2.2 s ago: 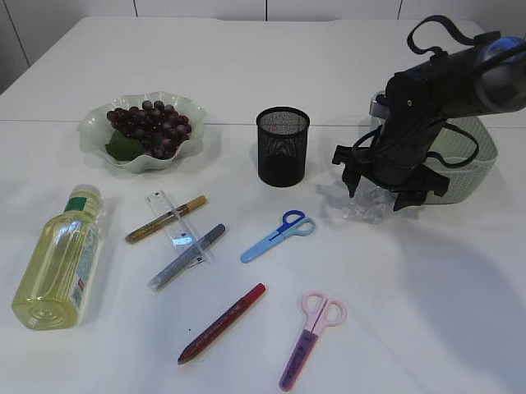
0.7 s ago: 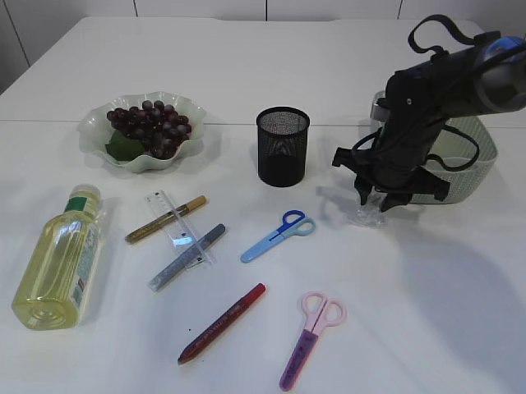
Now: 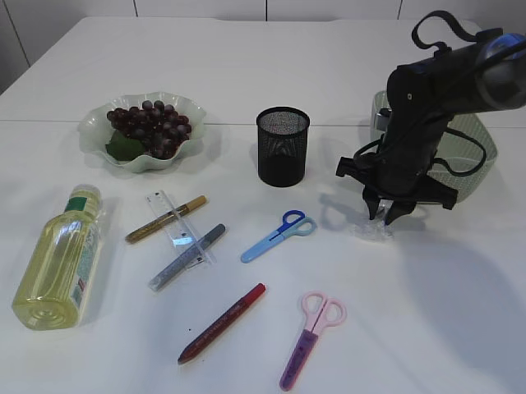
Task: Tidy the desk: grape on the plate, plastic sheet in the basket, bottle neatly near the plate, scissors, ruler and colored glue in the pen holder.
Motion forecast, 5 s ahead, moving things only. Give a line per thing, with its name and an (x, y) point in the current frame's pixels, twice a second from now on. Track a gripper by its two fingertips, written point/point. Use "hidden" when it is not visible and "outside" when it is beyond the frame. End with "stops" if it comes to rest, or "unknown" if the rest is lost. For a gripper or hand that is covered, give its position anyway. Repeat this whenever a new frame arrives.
crumpled clear plastic sheet: (374, 223) (375, 229) (370, 225) (399, 173) (429, 121) (452, 82) (446, 94) (445, 103) (443, 110) (435, 155) (434, 160)
robot's right gripper: (374, 218)/(387, 222) (372, 222)/(386, 225) (369, 209)/(383, 211) (364, 134)/(377, 135) (402, 78)/(416, 79) (450, 65)/(465, 66) (444, 82)/(458, 83) (442, 93)/(456, 93) (431, 102)/(461, 102) (437, 99)/(467, 98) (424, 108)/(455, 109)

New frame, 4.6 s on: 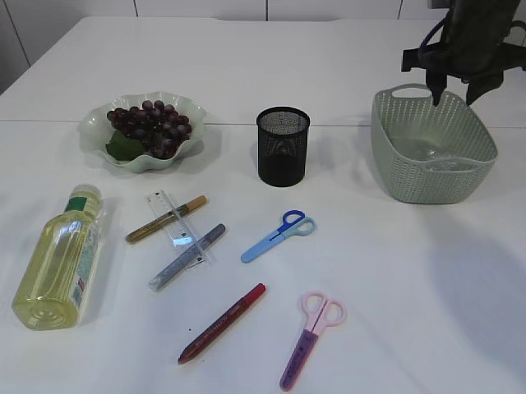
robot's left gripper: outside outside outside outside outside outside/(41, 165) (23, 166)/(79, 167) (23, 193)/(77, 192) (35, 216)/(87, 215) (38, 231)/(89, 229) (43, 246)/(93, 243)
robot's right gripper: (438, 100)/(469, 99) (417, 109)/(448, 111) (391, 91)/(420, 97) (428, 75)/(473, 84) (487, 115)/outside (510, 178)/outside (505, 178)/outside stops

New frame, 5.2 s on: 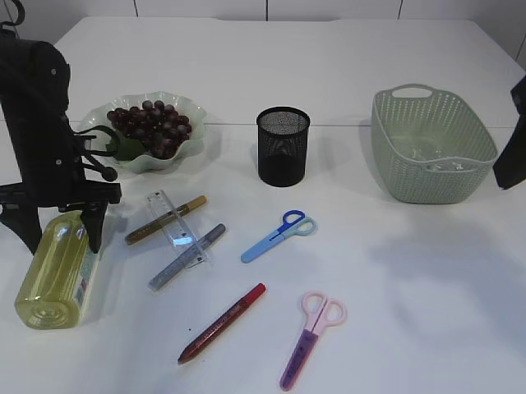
bottle of yellow liquid: (62, 261) (62, 261) (62, 260) (61, 257) (60, 256) (56, 250) (44, 224) (32, 195) (32, 164) (60, 126) (80, 149)
robot's left gripper: (44, 250)/(94, 247) (46, 252)/(96, 250) (44, 250)/(94, 247) (51, 249)/(88, 246) (52, 246)/(86, 245) (49, 241)/(81, 243) (29, 238)/(63, 240) (16, 193)/(51, 193) (17, 158)/(51, 156) (50, 125)/(80, 124) (74, 151)/(103, 151)
robot's right gripper: (502, 178)/outside (502, 178)/outside (502, 178)/outside (502, 178)/outside (502, 178)/outside (506, 178)/outside (510, 179)/outside (510, 179)/outside (511, 179)/outside (516, 180)/outside outside

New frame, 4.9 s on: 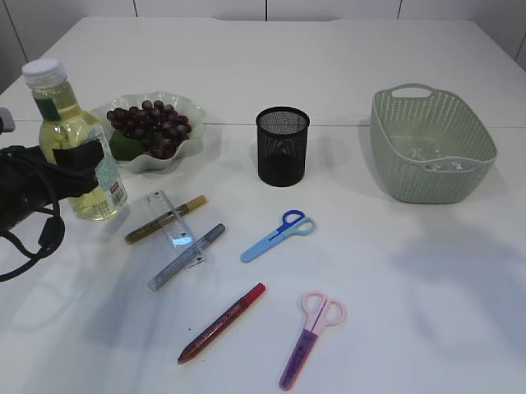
bottle of yellow liquid: (78, 148) (88, 155) (94, 159) (95, 159) (93, 159) (94, 160) stops
robot's left gripper: (70, 148)/(99, 148) (79, 149)/(107, 150) (87, 157)/(114, 159) (86, 157)/(114, 159) (80, 157)/(116, 159) (75, 159)/(112, 161) (80, 159)/(118, 162) (79, 150)/(120, 154) (71, 129)/(114, 132) (56, 93)/(100, 96) (28, 54)/(75, 57)

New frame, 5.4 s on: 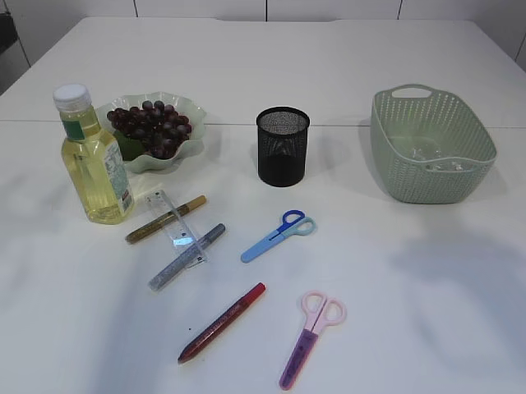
robot's left gripper: outside/(10, 28) outside outside outside outside outside outside outside outside outside outside
robot's right gripper: outside (524, 137)/outside outside outside (521, 298)/outside (388, 310)/(438, 326) (315, 323)/(358, 335) (294, 324)/(334, 338) (287, 315)/(325, 329) (289, 324)/(327, 338) (290, 331)/(327, 345)

